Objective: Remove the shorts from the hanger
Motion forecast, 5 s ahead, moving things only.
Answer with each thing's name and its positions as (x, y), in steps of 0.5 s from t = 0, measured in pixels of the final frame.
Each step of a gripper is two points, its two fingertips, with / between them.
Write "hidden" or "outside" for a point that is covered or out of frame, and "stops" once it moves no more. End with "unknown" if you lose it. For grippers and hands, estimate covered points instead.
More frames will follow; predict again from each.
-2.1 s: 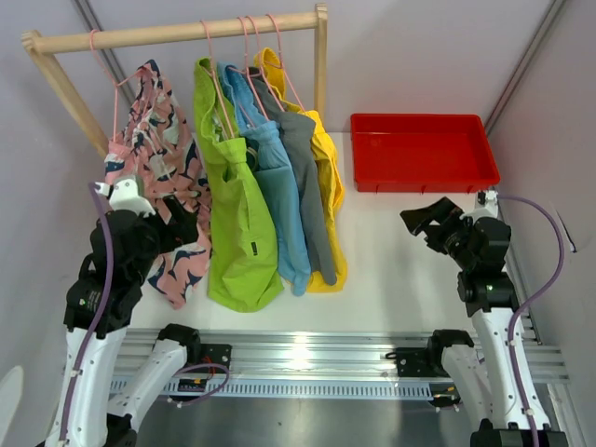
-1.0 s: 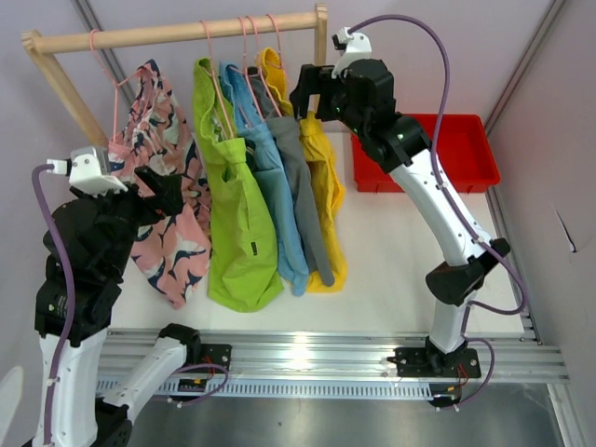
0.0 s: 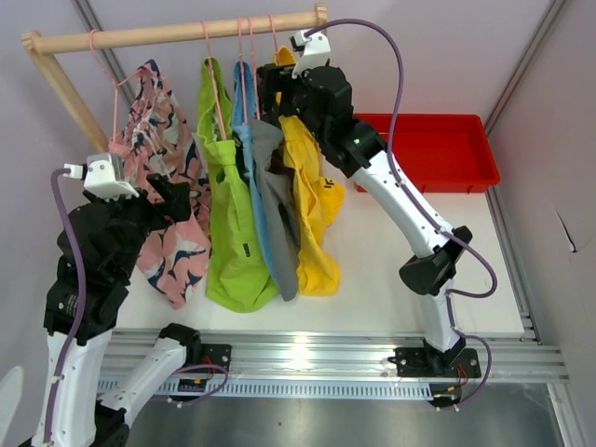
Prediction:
yellow shorts: (306, 184) (307, 184) (308, 182) (321, 180) (349, 199) (356, 218) (350, 229) (346, 222) (343, 193) (340, 191) (339, 170)
pink wire hanger: (279, 75) (278, 75) (281, 73) (309, 65) (349, 91) (352, 117) (340, 128) (340, 121) (348, 87) (346, 82) (360, 74)
pink wire hanger: (254, 76) (257, 76) (259, 77) (263, 84) stops
robot's left gripper: (149, 190)/(188, 183) (148, 191)/(187, 184) (159, 182)/(198, 177) (172, 149)/(211, 147) (204, 121)/(240, 128) (279, 95)/(314, 106) (293, 140)/(337, 138) (300, 154)/(344, 154) (354, 228)/(401, 249) (358, 233)/(382, 242) (369, 246)/(369, 246)
robot's right gripper: (256, 88)/(291, 82) (278, 84)/(278, 84) (283, 83)/(283, 83) (319, 75)/(320, 75) (351, 94)/(352, 94) (344, 125)/(344, 125) (340, 130)/(341, 130) (343, 125)/(343, 125) (352, 88)/(352, 88) (346, 84)/(346, 84) (367, 69)/(367, 69)

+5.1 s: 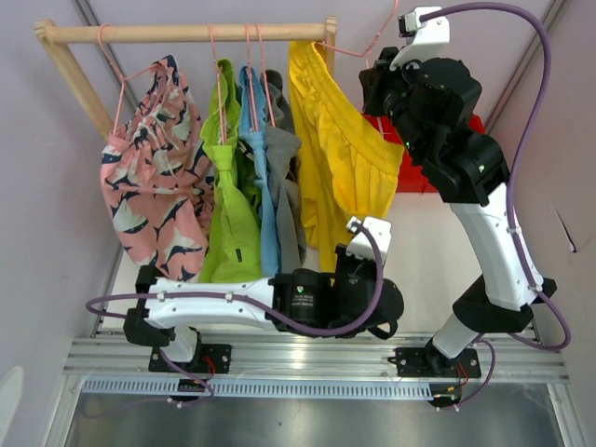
yellow shorts: (339, 168) (330, 183) (328, 190) (341, 233) stops
pink wire hanger: (361, 73) (391, 90) (432, 129) (444, 179) (392, 166) (359, 153) (357, 152) (358, 153) (333, 155) (294, 114) (321, 113)
robot's left gripper: (368, 250)/(368, 250) (354, 284)/(354, 284) (358, 216)/(400, 229) (337, 172)/(385, 182) (368, 185)/(415, 198) (372, 193)/(412, 204) (388, 193)/(388, 193) (383, 202)/(383, 202) (324, 199)/(324, 199) (275, 152)/(275, 152) (322, 151)/(322, 151)
robot's right gripper: (367, 70)/(367, 70) (393, 56)/(393, 56) (439, 99)/(439, 99) (457, 157)/(457, 157) (391, 147)/(391, 147) (369, 136)/(369, 136) (370, 136)/(370, 136) (361, 130)/(405, 135) (419, 122)/(463, 132) (430, 146)/(474, 157) (431, 165)/(474, 175)

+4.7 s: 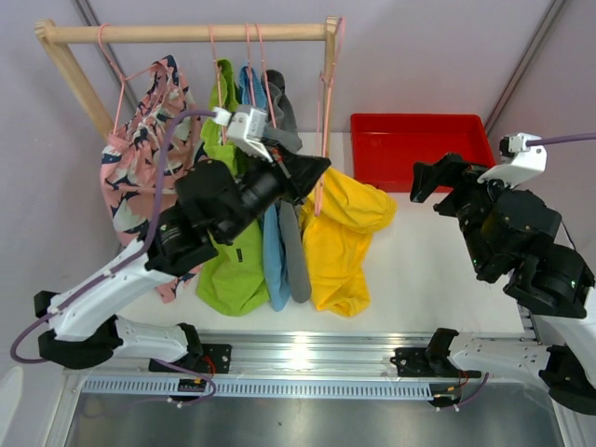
yellow shorts: (341, 233) (341, 233) (341, 233) (341, 233) (341, 233) (340, 233) (390, 198) (415, 144) (414, 152) (411, 169) (411, 168)
pink wire hanger: (325, 116) (317, 109) (311, 105) (315, 105) (313, 107) (306, 108) (313, 108) (314, 104) stops
robot's left gripper: (326, 159)/(326, 159) (311, 137)/(311, 137) (316, 139)/(316, 139) (288, 142)/(316, 133) (263, 138)/(294, 136) (254, 142)/(288, 141) (236, 145)/(269, 147) (242, 169)/(275, 173) (244, 169)/(277, 174) (227, 127)/(266, 126) (243, 117)/(286, 113)
robot's right gripper: (418, 162)/(462, 170) (433, 168)/(476, 177) (433, 173)/(475, 182) (397, 184)/(439, 188) (362, 206)/(397, 208) (369, 203)/(369, 203) (435, 90)/(435, 90) (443, 20)/(443, 20) (471, 27)/(471, 27) (423, 107)/(449, 122) (446, 125)/(475, 143)

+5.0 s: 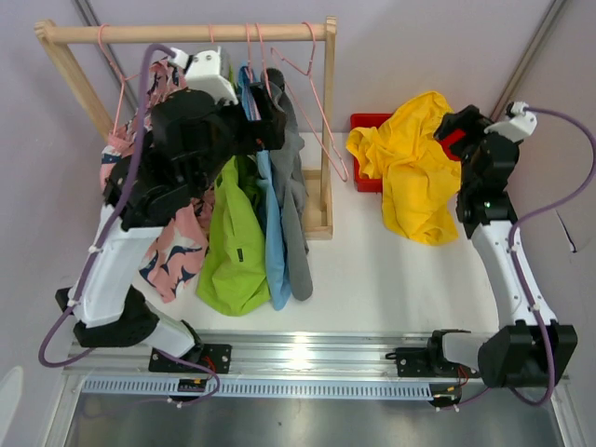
gray shorts: (288, 186) (288, 186) (288, 186) (285, 186) (267, 189) (244, 209) (233, 270) (238, 299) (242, 294) (246, 287) (287, 249)
light blue shorts: (265, 188) (265, 188) (265, 188) (263, 188) (258, 186) (254, 186) (248, 186) (253, 188) stops
pink wire hanger: (266, 84) (266, 84) (266, 84) (267, 84) (250, 88) (232, 125) (226, 231) (228, 269) (228, 258) (227, 250) (239, 238)
lime green shorts: (231, 207) (231, 207) (231, 207) (231, 207) (225, 207) (217, 204) stops
robot's left gripper: (239, 119)/(282, 115) (249, 101)/(291, 95) (262, 100)/(295, 95) (273, 98)/(273, 98) (261, 94)/(261, 94) (216, 109)/(216, 109) (224, 235)/(224, 235) (228, 273)/(228, 273) (223, 261)/(223, 261) (231, 253)/(231, 253) (232, 255)/(232, 255)
robot's right gripper: (448, 115)/(478, 133) (435, 162)/(464, 179) (438, 160)/(467, 176) (438, 161)/(467, 176) (436, 162)/(464, 177) (432, 158)/(462, 171) (376, 185)/(399, 171) (363, 219)/(381, 194) (351, 231)/(366, 204) (320, 227)/(320, 227) (367, 169)/(367, 169)

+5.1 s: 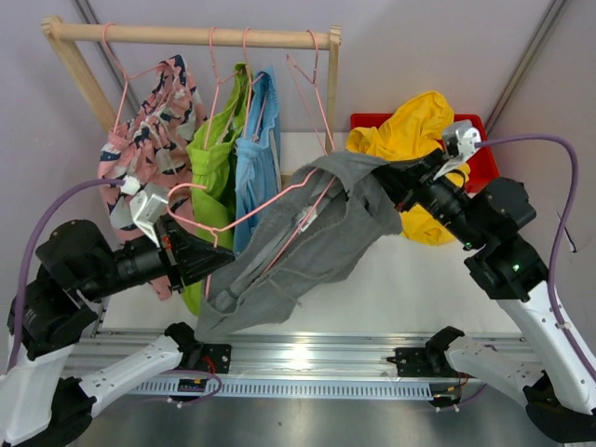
gray shorts: (300, 237) (305, 228) (282, 277) (358, 256) (383, 182) (404, 119) stops
light blue shorts: (257, 188) (257, 188) (257, 188) (256, 191) (254, 193) (253, 193) (262, 191) (270, 190) (279, 189) (281, 192) (281, 194)
pink wire hanger: (244, 235) (233, 228) (207, 196) (230, 168) (217, 182) (210, 189) (232, 161) (233, 168) (246, 171) (238, 159) (237, 145)
pink wire hanger: (253, 93) (253, 93) (253, 93) (253, 93) (250, 93) (250, 93) (259, 93) (265, 93) (272, 92) stops
lime green shorts: (216, 201) (216, 201) (216, 201) (216, 201) (215, 201) (215, 201) (220, 201) (224, 201) stops
robot's left gripper: (234, 255)/(234, 255) (231, 264)/(231, 264) (211, 232)/(211, 232) (231, 194)/(231, 194) (221, 235)/(221, 235) (211, 197)/(211, 197) (248, 157)/(248, 157) (230, 198)/(230, 198) (247, 191)/(247, 191) (244, 171)/(244, 171) (242, 158)/(242, 158)
robot's right gripper: (374, 161)/(374, 161) (372, 132)/(372, 132) (352, 201)/(352, 201) (382, 139)/(382, 139) outside (397, 124)/(426, 134) (446, 119)/(479, 135) (440, 144)/(472, 159) (442, 145)/(474, 160) (444, 146)/(477, 161) (447, 146)/(480, 162)

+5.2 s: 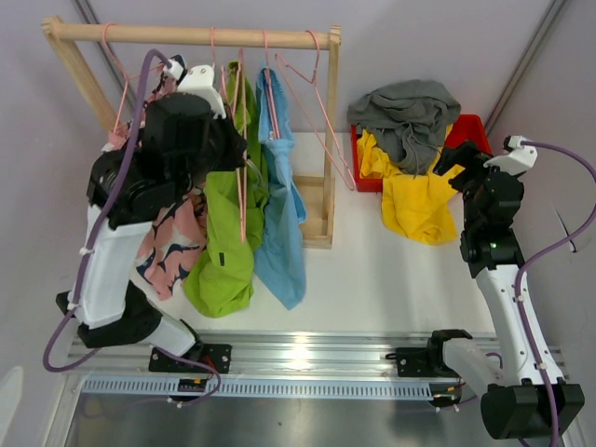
light blue shorts: (280, 194) (280, 194) (280, 194) (282, 194) (281, 194) (281, 194) (279, 193) (262, 191) (250, 212) (239, 241) (214, 298)
pink wire hanger: (316, 110) (314, 110) (314, 110) (315, 110) (314, 110) (315, 110) (313, 111) (304, 116) (306, 128) (309, 136) (304, 138)
pink wire hanger: (238, 142) (251, 114) (258, 101) (260, 109) (259, 112) (260, 112) (257, 112) (247, 115) (245, 117) (251, 121) (248, 121)
pink wire hanger: (272, 91) (272, 91) (272, 91) (276, 91) (276, 91) (276, 91) (274, 92) (264, 97) (251, 124) (239, 173) (223, 250)
lime green shorts: (228, 201) (227, 201) (227, 200) (219, 198) (218, 197) (220, 197) (219, 198) (214, 200) (210, 201) (210, 199) (209, 191)
wooden clothes rack: (211, 117) (211, 117) (211, 117) (211, 117) (211, 117) (211, 117) (212, 118) (214, 122) (217, 127) stops
robot's left gripper: (243, 143)/(243, 143) (260, 100)/(260, 100) (261, 88)/(262, 88) (217, 124)/(254, 120) (233, 119)/(264, 117) (263, 117)/(293, 114) (282, 106)/(282, 106) (272, 109)/(272, 109) (243, 124)/(243, 124) (233, 177)/(233, 177) (228, 261)/(228, 261)
robot's right gripper: (447, 148)/(480, 163) (446, 155)/(479, 170) (447, 156)/(479, 172) (447, 156)/(479, 172) (448, 161)/(480, 176) (448, 164)/(480, 179) (447, 167)/(480, 182) (447, 166)/(479, 181) (448, 166)/(480, 180) (441, 169)/(474, 180) (385, 193)/(410, 182)

